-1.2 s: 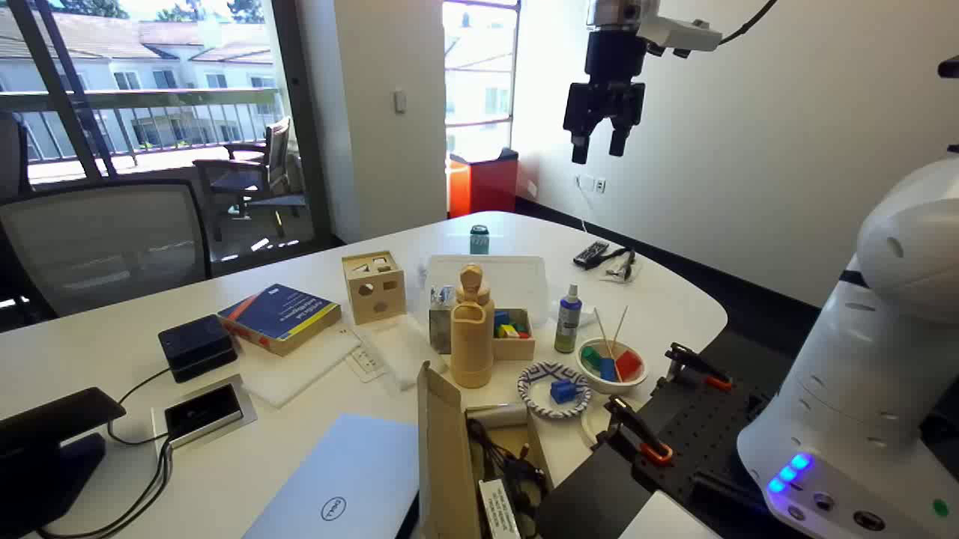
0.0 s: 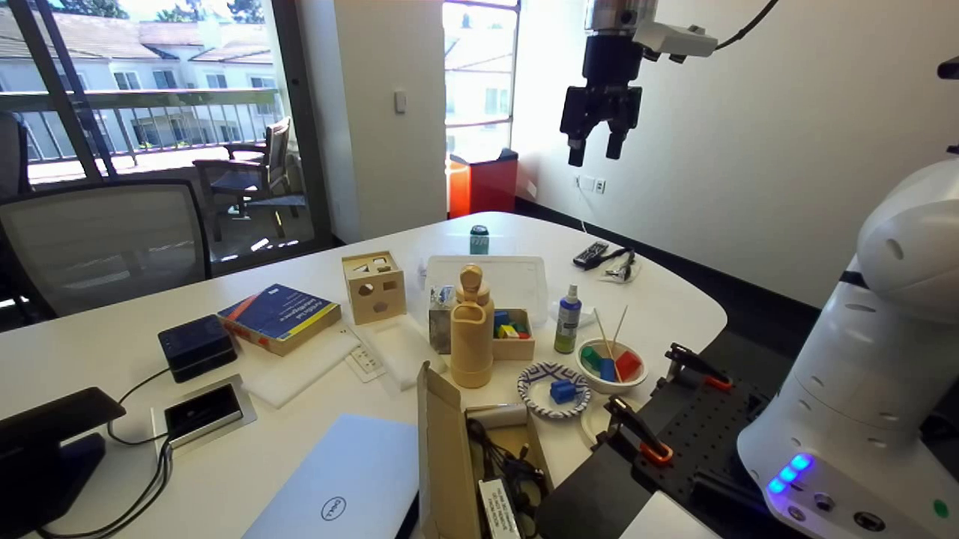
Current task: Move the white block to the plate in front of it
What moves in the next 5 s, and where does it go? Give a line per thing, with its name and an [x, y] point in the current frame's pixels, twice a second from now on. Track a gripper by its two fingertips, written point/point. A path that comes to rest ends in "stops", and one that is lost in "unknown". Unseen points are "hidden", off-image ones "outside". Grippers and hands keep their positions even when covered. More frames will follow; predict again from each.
gripper: [607, 159]/[574, 165] [564, 228]/[532, 235] [528, 271]/[496, 278] [523, 294]/[490, 301] [528, 307]/[494, 314] [532, 325]/[499, 332] [528, 327]/[495, 334] [528, 328]/[494, 335] [521, 333]/[497, 338] stops

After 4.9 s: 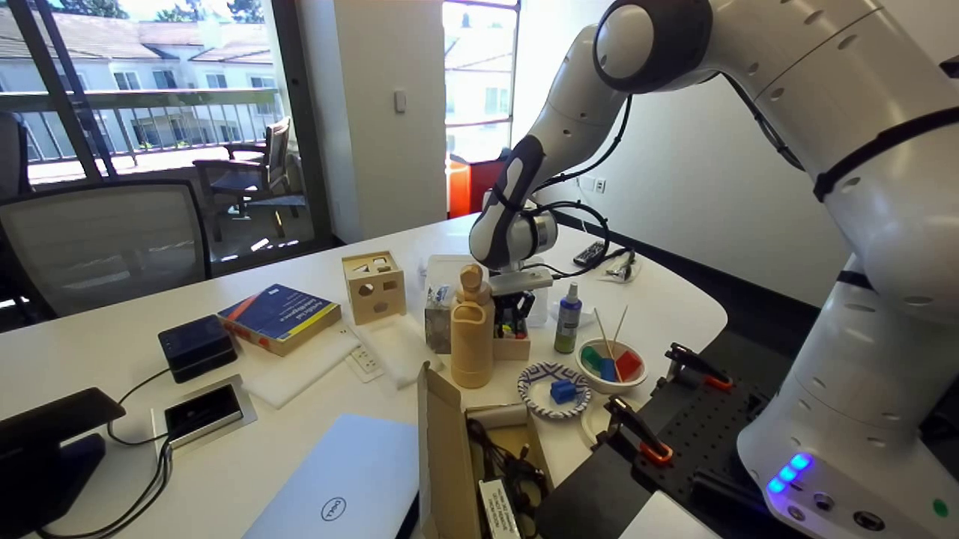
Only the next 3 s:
white block: [511, 326] [507, 327] [512, 319] [559, 343] [567, 356] [559, 368] [550, 379]
gripper: [514, 332]/[501, 335] [510, 322]/[497, 325] [518, 313]/[504, 314] [568, 338]/[552, 338] [580, 353]/[563, 353] [565, 357]/[549, 356] [555, 361]/[528, 359]

